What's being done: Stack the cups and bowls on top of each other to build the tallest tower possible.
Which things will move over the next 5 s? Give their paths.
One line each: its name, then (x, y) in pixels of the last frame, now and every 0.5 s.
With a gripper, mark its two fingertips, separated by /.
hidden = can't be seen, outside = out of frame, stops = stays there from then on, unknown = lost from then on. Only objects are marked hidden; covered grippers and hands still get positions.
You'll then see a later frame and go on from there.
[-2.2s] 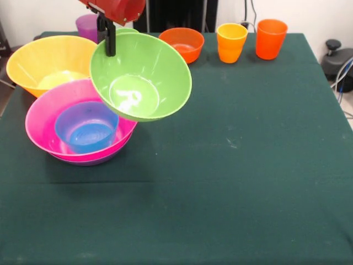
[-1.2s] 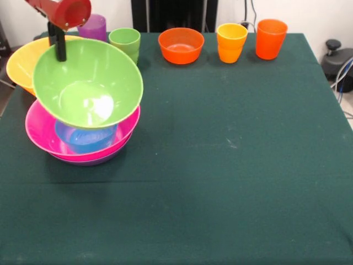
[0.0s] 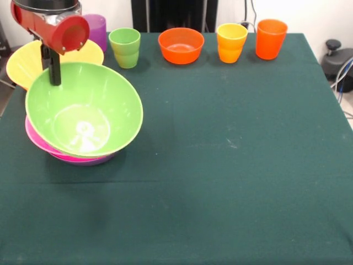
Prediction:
green bowl: (84, 110) (105, 111) (110, 109) (94, 100) (90, 93) (99, 92) (103, 91) (102, 90) (101, 88) (104, 86) (105, 86)
robot gripper: (51, 79)/(56, 84) (70, 82)/(74, 86) (74, 80)/(78, 84) (58, 70)/(63, 74) (53, 62)/(58, 66) (60, 61)/(65, 65) (64, 61)/(69, 65) (64, 60)/(69, 65) (67, 59)/(71, 64) (71, 58)/(75, 63) (72, 58)/(76, 62)

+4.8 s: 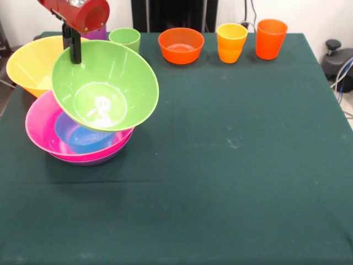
green bowl: (105, 86) (105, 86) (102, 86) (96, 86) (78, 87) (76, 88) (80, 88) (89, 92) (95, 97) (104, 105) (105, 108)
robot gripper: (72, 58)/(76, 62) (72, 58)/(76, 62) (70, 58)/(74, 62) (64, 57)/(68, 62) (48, 58)/(52, 62) (46, 59)/(50, 63) (49, 60)/(53, 64) (57, 63)/(62, 67) (64, 68)/(68, 73) (75, 79)/(79, 83) (77, 82)/(80, 86)

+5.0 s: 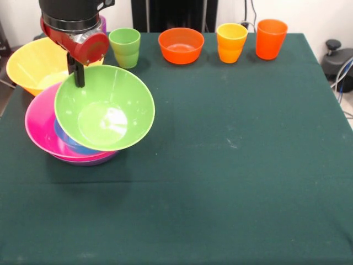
green bowl: (105, 108) (105, 105) (105, 95) (101, 93) (102, 96) (100, 100) (98, 103) (87, 114) (79, 112) stops
robot gripper: (77, 82)/(81, 86) (76, 79)/(80, 83) (76, 68)/(79, 73) (73, 66)/(77, 71) (73, 69)/(77, 74) (71, 73)/(75, 78) (69, 76)/(73, 81) (61, 71)/(80, 86) (65, 70)/(84, 86) (63, 67)/(83, 84) (68, 62)/(87, 79)

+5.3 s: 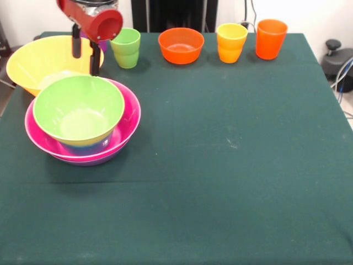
robot gripper: (77, 57)/(94, 75) (93, 55)/(108, 73) (100, 50)/(114, 68) (108, 47)/(122, 65) (122, 42)/(131, 60) (125, 39)/(127, 57) (116, 36)/(113, 54) (111, 34)/(107, 51) (127, 33)/(125, 50) (142, 38)/(141, 54) (146, 43)/(145, 60)

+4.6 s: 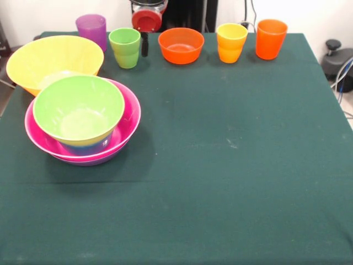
robot gripper: (145, 39)/(145, 55) (147, 44)/(146, 61) (146, 40)/(145, 57) (146, 36)/(144, 53) (145, 34)/(142, 51) (143, 34)/(141, 51) (142, 33)/(140, 50) (140, 32)/(138, 49) (133, 32)/(131, 48) (129, 33)/(128, 49) (134, 36)/(134, 52)

